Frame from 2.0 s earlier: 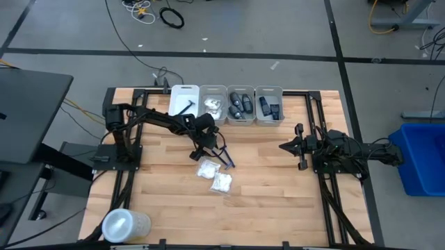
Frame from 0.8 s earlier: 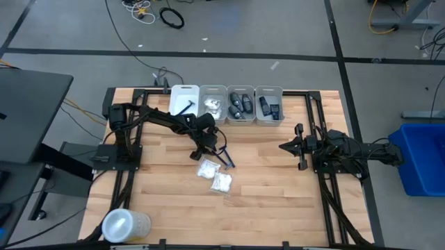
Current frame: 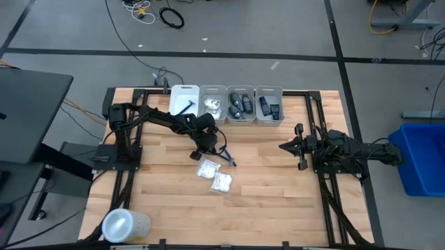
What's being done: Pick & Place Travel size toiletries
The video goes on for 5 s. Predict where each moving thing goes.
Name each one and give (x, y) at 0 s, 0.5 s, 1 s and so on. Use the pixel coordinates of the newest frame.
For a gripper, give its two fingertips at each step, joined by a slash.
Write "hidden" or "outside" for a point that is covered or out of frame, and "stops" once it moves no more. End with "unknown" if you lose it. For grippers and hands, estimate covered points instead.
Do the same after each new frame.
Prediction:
blue disposable razor: (224, 158) (226, 156) (228, 156) (229, 152) (229, 147) (228, 141) (222, 113) (219, 112) (212, 107) (204, 103) (195, 98)
robot's left gripper: (216, 152)/(215, 154) (219, 150)/(218, 152) (221, 150)/(220, 152) (221, 147)/(220, 149) (219, 143)/(218, 145) (218, 136)/(218, 138) (212, 113)/(212, 116) (209, 112)/(209, 115) (203, 112)/(203, 115) (194, 107)/(195, 109) (190, 105)/(191, 107)

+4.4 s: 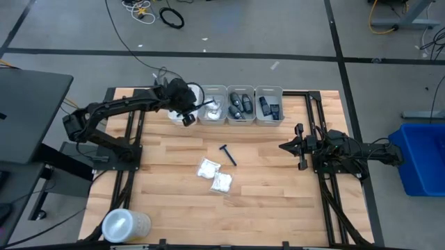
blue disposable razor: (206, 103) (197, 99) (189, 96) (187, 96) (187, 100) (187, 101) (189, 103) stops
robot's left gripper: (196, 107)/(197, 109) (190, 105)/(191, 107) (183, 100)/(185, 101) (182, 100)/(184, 101) (181, 105)/(183, 106) (181, 106)/(183, 107) (180, 106)/(186, 110) (181, 105)/(187, 110) (184, 107)/(187, 110) (187, 101)/(189, 103) (189, 103)/(190, 104)

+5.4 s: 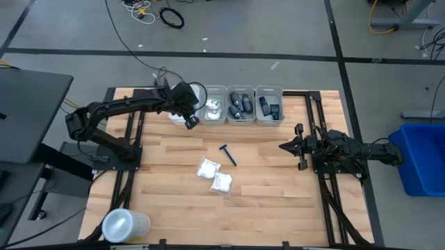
robot's left gripper: (196, 111)/(196, 112) (201, 118)/(201, 118) (208, 123)/(208, 123) (213, 128)/(213, 128) (218, 134)/(218, 134) (218, 136)/(218, 136) (221, 135)/(221, 135) (228, 139)/(228, 139) (227, 147)/(227, 148) (228, 142)/(228, 143) (230, 143)/(230, 143)

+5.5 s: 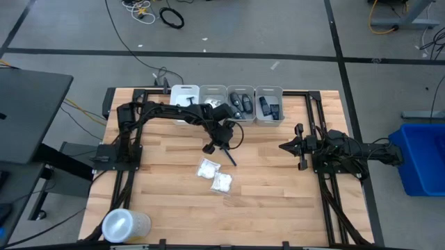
blue disposable razor: (228, 155) (228, 155) (228, 155) (228, 155) (228, 155) (228, 155) (228, 155) (229, 154) (230, 153) (232, 150) (235, 141)
robot's left gripper: (230, 149)/(229, 149) (230, 148)/(229, 150) (230, 150)/(226, 155) (231, 149)/(226, 155) (228, 152)/(224, 157) (228, 150)/(224, 154) (227, 150)/(225, 153) (227, 151)/(225, 153) (227, 150)/(226, 152) (228, 147)/(227, 149) (230, 137)/(229, 139)

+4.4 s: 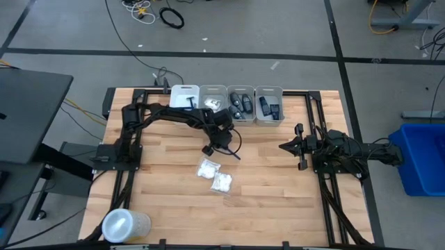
blue disposable razor: (231, 151) (234, 143) (236, 136) (234, 129) (228, 116) (217, 101) (204, 99) (189, 101) (183, 100) stops
robot's left gripper: (228, 148)/(227, 150) (230, 138)/(229, 140) (230, 136)/(230, 138) (229, 133)/(228, 135) (221, 117)/(221, 118) (213, 104)/(214, 106) (198, 102)/(199, 103) (186, 104)/(188, 105) (182, 104)/(184, 105) (180, 100)/(182, 101) (181, 99)/(183, 100)

